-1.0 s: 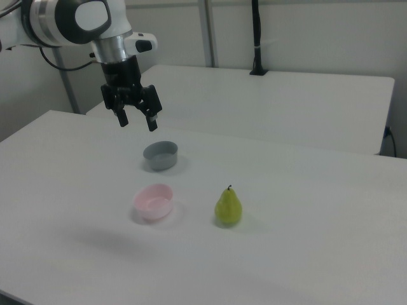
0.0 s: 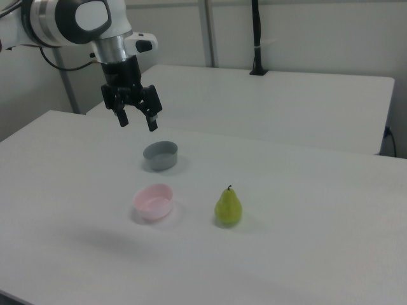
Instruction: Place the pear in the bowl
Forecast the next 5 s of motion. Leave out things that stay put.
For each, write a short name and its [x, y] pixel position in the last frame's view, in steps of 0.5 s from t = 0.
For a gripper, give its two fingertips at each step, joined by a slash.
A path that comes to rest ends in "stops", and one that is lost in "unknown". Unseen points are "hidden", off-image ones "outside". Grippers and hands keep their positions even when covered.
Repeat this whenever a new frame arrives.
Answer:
green pear: [228, 207] [228, 207] [228, 207] [228, 207] [228, 207] [228, 207] [228, 207] [228, 206] [228, 205] [221, 188] [208, 155]
gripper: [153, 130]/[127, 126] [154, 131]/[128, 128] [167, 136]/[140, 132] [193, 149]/[163, 146] [217, 173]/[187, 170] [228, 195]/[199, 191] [237, 201]/[208, 198] [242, 210]/[215, 207] [240, 212]/[218, 209] [242, 199]/[220, 196] [231, 159]/[208, 157]

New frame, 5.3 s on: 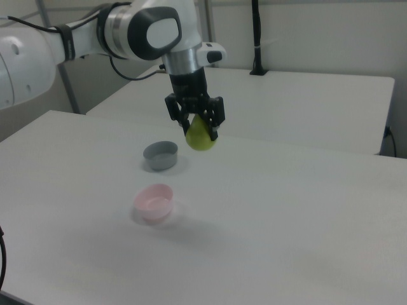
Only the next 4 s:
green pear: [200, 132] [178, 140] [157, 147] [140, 157] [146, 176] [149, 189] [150, 193] [151, 196] [151, 198]
gripper: [213, 138]/[190, 135] [182, 134]/[159, 132] [149, 135]/[127, 134] [153, 164]/[131, 164] [158, 183]/[137, 182] [162, 194]/[141, 193] [163, 197]/[143, 196] [165, 197]/[141, 194] [168, 177]/[143, 174]

